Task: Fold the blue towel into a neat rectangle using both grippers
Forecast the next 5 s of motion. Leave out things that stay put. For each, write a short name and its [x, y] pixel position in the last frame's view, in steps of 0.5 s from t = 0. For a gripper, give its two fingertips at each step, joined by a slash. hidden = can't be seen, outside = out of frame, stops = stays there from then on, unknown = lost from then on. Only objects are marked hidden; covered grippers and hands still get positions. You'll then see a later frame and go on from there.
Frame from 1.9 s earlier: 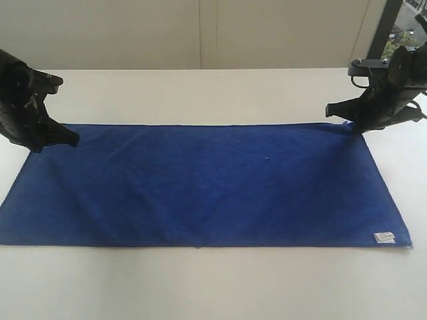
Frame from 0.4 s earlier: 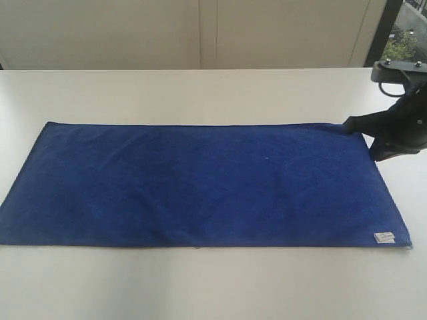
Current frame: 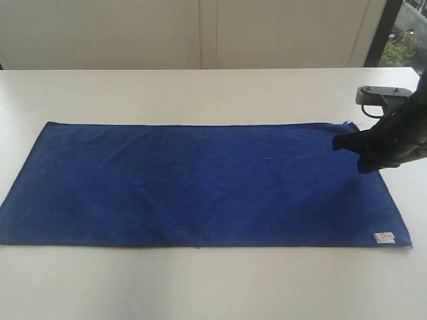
blue towel: [202, 187] [202, 186] [220, 185] [230, 185] [230, 185] [230, 185] [232, 185] [246, 184] [232, 177] [208, 175] [178, 181]
robot's right gripper: [358, 169]/[358, 169] [360, 173]/[360, 173] [382, 174]/[382, 174] [392, 172]/[392, 172] [409, 155]/[412, 156] [392, 168]/[413, 169] [397, 173]/[403, 173] [421, 161]/[422, 161] [396, 96]/[397, 96] [296, 54]/[297, 53] [167, 76]/[168, 75]

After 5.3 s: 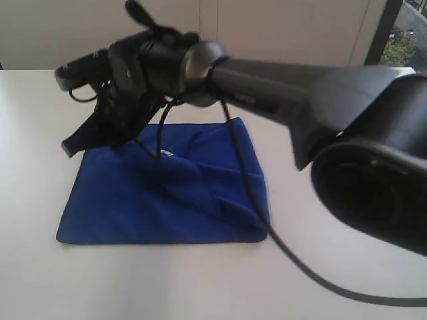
blue towel: [168, 185] [160, 185] [152, 185] [149, 185] [164, 181] [196, 173] [217, 183] [233, 193] [234, 193] [232, 192] [223, 186]
robot's right gripper: [106, 140]/[107, 139] [82, 104]/[83, 104] [65, 162]/[78, 155] [133, 124]/[142, 120] [216, 133]/[216, 132] [276, 144]/[277, 144] [305, 178]/[305, 178] [326, 206]/[326, 206] [195, 140]/[195, 140] [145, 173]/[145, 173] [139, 169]/[139, 169]

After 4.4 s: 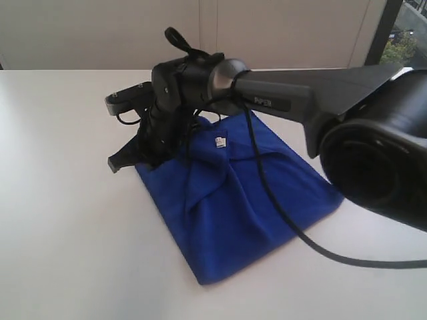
blue towel: [234, 193] [225, 187] [219, 180] [218, 173] [218, 169] stops
robot's right gripper: [145, 168]/[145, 168] [142, 172]/[142, 172] [143, 147]/[143, 147] [158, 131]/[158, 131] [157, 119]/[157, 119] [196, 83]/[196, 83] [265, 106]/[265, 106] [237, 130]/[237, 130] [211, 135]/[211, 135] [221, 109]/[221, 109] [257, 109]/[257, 109]

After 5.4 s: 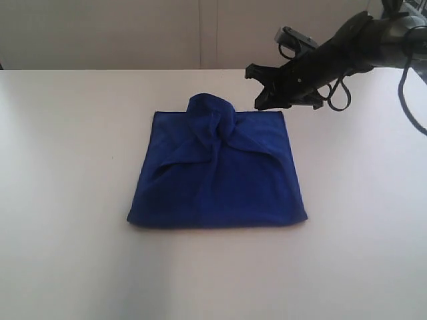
robot's left gripper: outside outside [172, 92]/[174, 92] [206, 102]/[225, 106] [204, 110]/[224, 113] [213, 110]/[215, 110] [179, 100]/[181, 101] [153, 117]/[155, 118] stops
robot's right gripper: [254, 105]/[254, 105] [247, 109]/[247, 109] [258, 105]/[259, 105] [272, 105]/[272, 105] [272, 106]/[272, 106] [270, 108]/[271, 108] [257, 109]/[257, 109] [235, 109]/[244, 113] [233, 113]/[243, 119] [227, 112]/[237, 117] [230, 116]/[231, 117]

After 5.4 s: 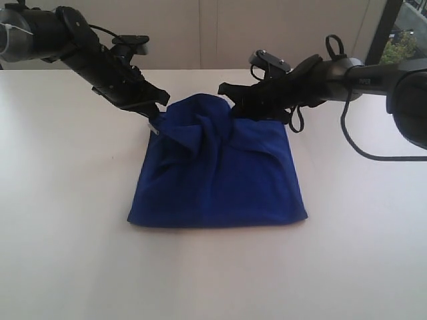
blue towel: [217, 168] [217, 168] [217, 169] [216, 169] [216, 170] [217, 171] [217, 172] [216, 171] [214, 168] [212, 176] [212, 195]
robot's left gripper: [155, 114]/[157, 115] [152, 102]/[154, 102] [146, 82]/[148, 82] [143, 61]/[145, 61] [148, 129]/[150, 129] [149, 145]/[151, 146] [149, 145]/[151, 146] [149, 144]/[151, 145] [146, 131]/[148, 131] [116, 92]/[118, 93] [75, 130]/[77, 133]
robot's right gripper: [231, 112]/[231, 112] [251, 86]/[252, 86] [267, 63]/[267, 63] [280, 72]/[280, 72] [261, 136]/[261, 136] [254, 134]/[268, 134] [260, 148]/[274, 150] [266, 150]/[268, 150] [267, 126]/[268, 126] [296, 110]/[296, 110] [354, 153]/[354, 152]

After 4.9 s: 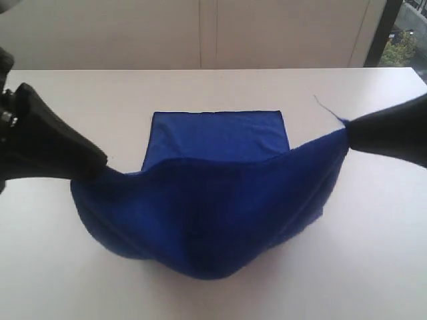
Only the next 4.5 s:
blue towel: [211, 194] [216, 197] [218, 195] [219, 190] [219, 186] [218, 174] [218, 164] [219, 162] stops
robot's left gripper: [92, 116]/[94, 118] [84, 126]/[86, 128] [125, 108]/[128, 110] [132, 77]/[135, 78] [131, 74]/[134, 76] [143, 59]/[146, 60] [136, 50]/[139, 51] [150, 42]/[152, 43] [144, 37]/[146, 38] [146, 55]/[148, 56]
robot's right gripper: [346, 129]/[346, 129] [358, 146]/[358, 146] [343, 121]/[343, 121] [328, 119]/[329, 119] [321, 102]/[321, 102] [317, 81]/[317, 81] [306, 72]/[306, 72] [300, 62]/[301, 62] [298, 61]/[298, 61] [291, 64]/[291, 64]

